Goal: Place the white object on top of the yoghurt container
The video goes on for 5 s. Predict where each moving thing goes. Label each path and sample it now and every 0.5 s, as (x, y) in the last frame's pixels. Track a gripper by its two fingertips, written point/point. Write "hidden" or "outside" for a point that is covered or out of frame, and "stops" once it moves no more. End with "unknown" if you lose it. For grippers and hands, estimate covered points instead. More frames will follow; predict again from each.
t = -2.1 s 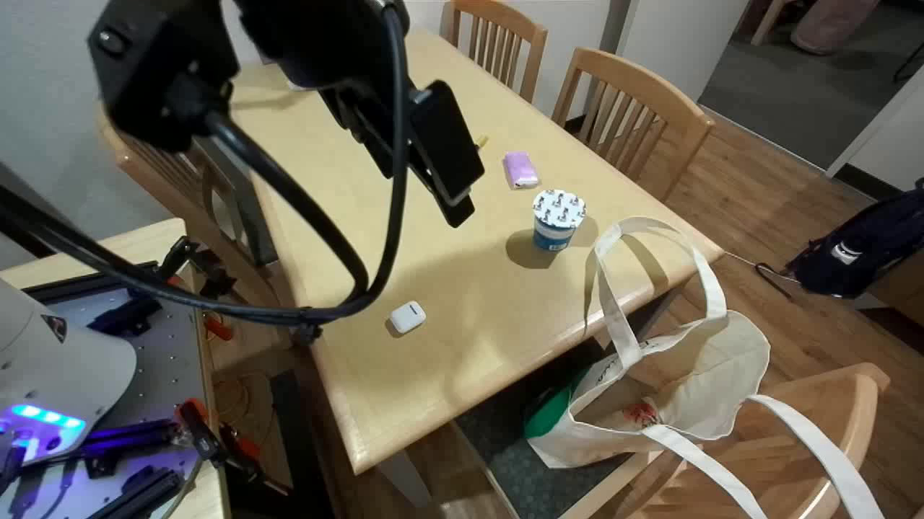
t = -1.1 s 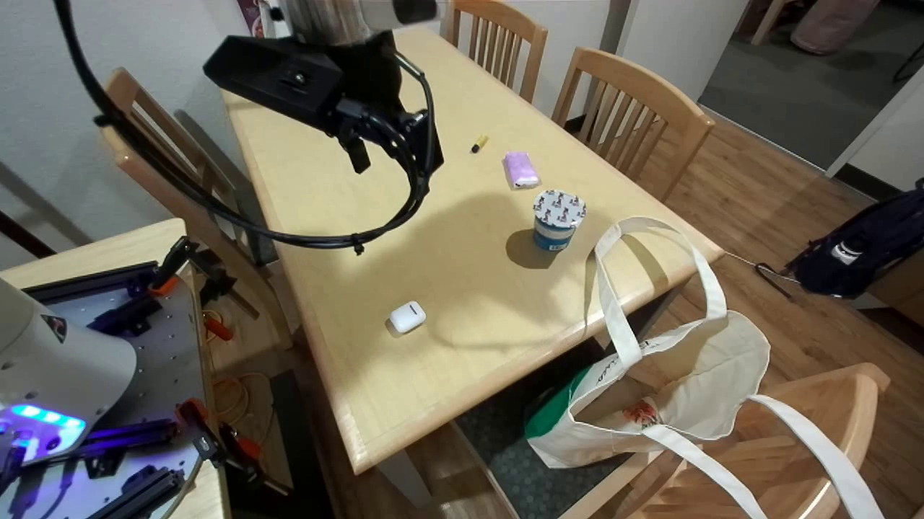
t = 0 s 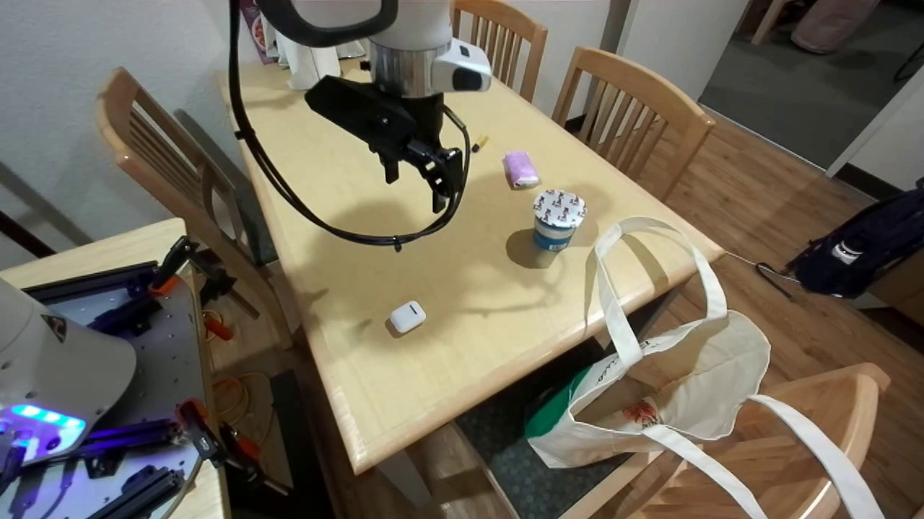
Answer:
white earbud case: (407, 317) (407, 317) (407, 317) (407, 317) (401, 321) (398, 329) (409, 343) (412, 345) (416, 346) hidden hidden
gripper: (436, 209)/(394, 183) (441, 277)/(414, 241) (452, 328)/(429, 288) (458, 346)/(429, 309) (455, 338)/(417, 308) (434, 332)/(392, 307) (448, 346)/(401, 329) (448, 357)/(399, 343) (434, 350)/(403, 342) (428, 339)/(403, 331) (442, 290)/(418, 277)

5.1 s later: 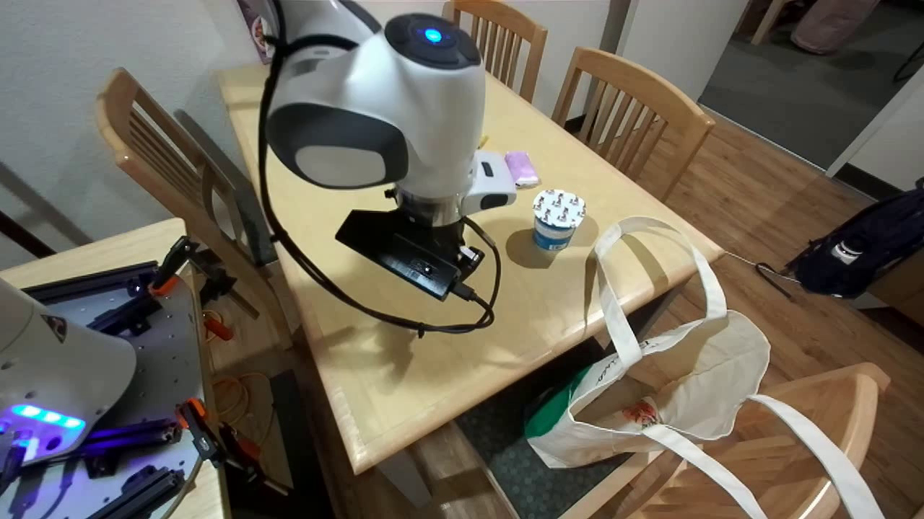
white earbud case: hidden hidden (437, 177) (463, 109) (493, 92) (520, 112) (529, 136) (518, 148) (506, 134) (498, 110) (491, 98)
gripper: (446, 280)/(422, 266) (453, 256)/(429, 241) (456, 181)/(434, 164) (491, 93)/(467, 75) (513, 93)/(490, 76) (546, 129)/(522, 117) (558, 152)/(531, 144) (537, 138)/(510, 134) (520, 143)/(492, 141) (530, 88)/(498, 90) (508, 100)/(475, 98)

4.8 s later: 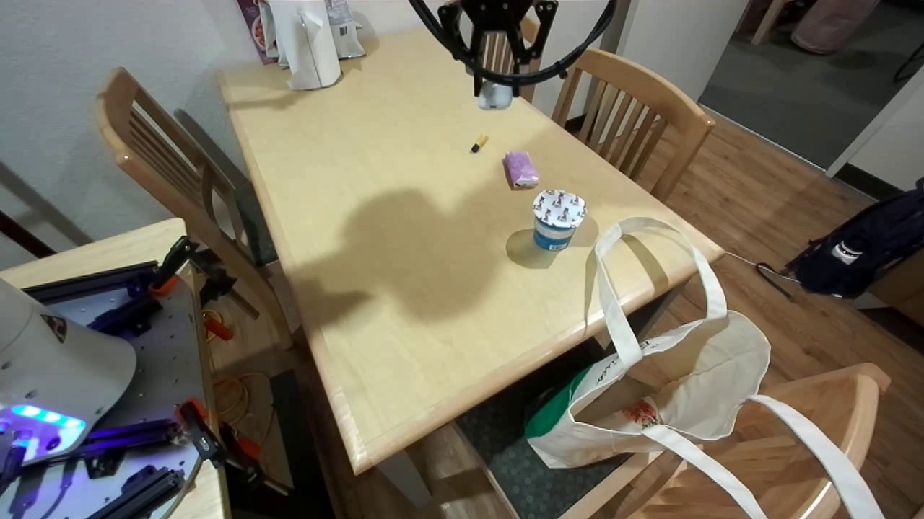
white earbud case: (494, 95) (487, 101) (466, 95) (493, 76) (551, 124) (558, 155) (557, 183) (552, 189) (553, 187) (553, 187) (547, 181)
gripper: (516, 95)/(483, 94) (508, 106)/(475, 103) (489, 99)/(458, 91) (509, 81)/(482, 70) (567, 129)/(543, 117) (591, 192)/(568, 176) (578, 194)/(556, 179) (566, 196)/(544, 180) stops

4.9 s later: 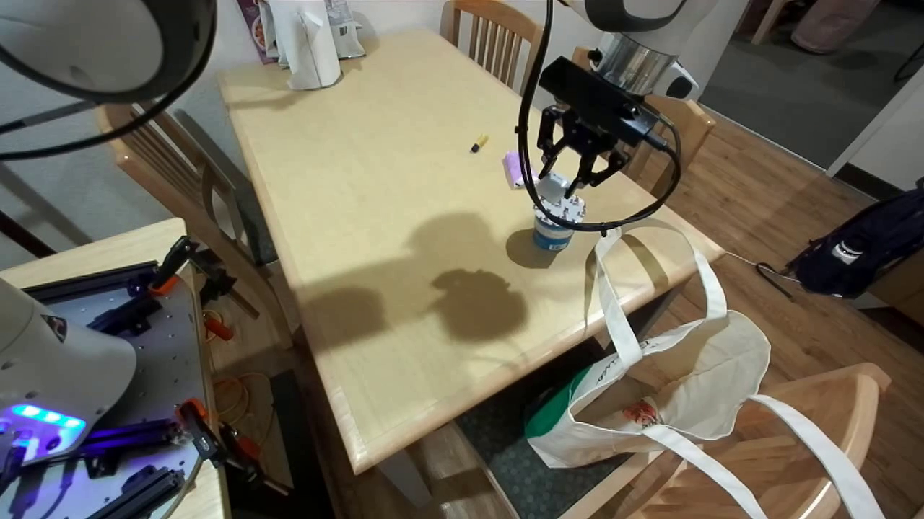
white earbud case: (553, 187) (530, 162) (528, 162) (529, 165) (532, 172) (536, 181) (539, 189) (544, 196) (545, 200) (543, 198) (550, 194)
gripper: (566, 196)/(544, 180) (542, 168)/(521, 155) (544, 166)/(526, 152) (541, 175)/(527, 159) (553, 186)/(544, 169) (550, 201)/(543, 184) (548, 201)/(542, 185) (555, 208)/(552, 190) (551, 213)/(550, 195) (547, 211)/(546, 193) (558, 207)/(557, 188)

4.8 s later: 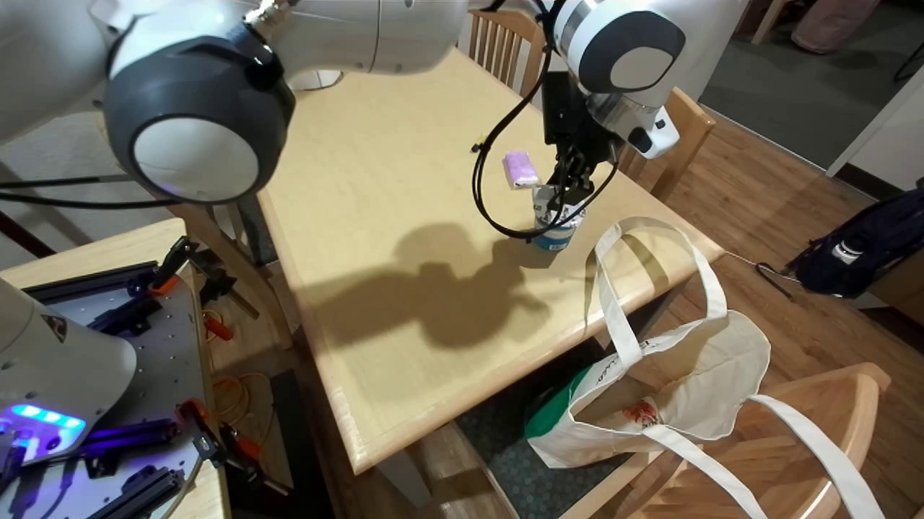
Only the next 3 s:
white earbud case: (546, 196) (556, 192) (566, 187) (564, 196) (562, 205) stops
gripper: (551, 209)/(550, 190) (572, 202)/(572, 183) (572, 200)/(574, 182) (563, 214)/(567, 198) (565, 222)/(571, 197) (561, 209)/(560, 174) (546, 207)/(534, 172)

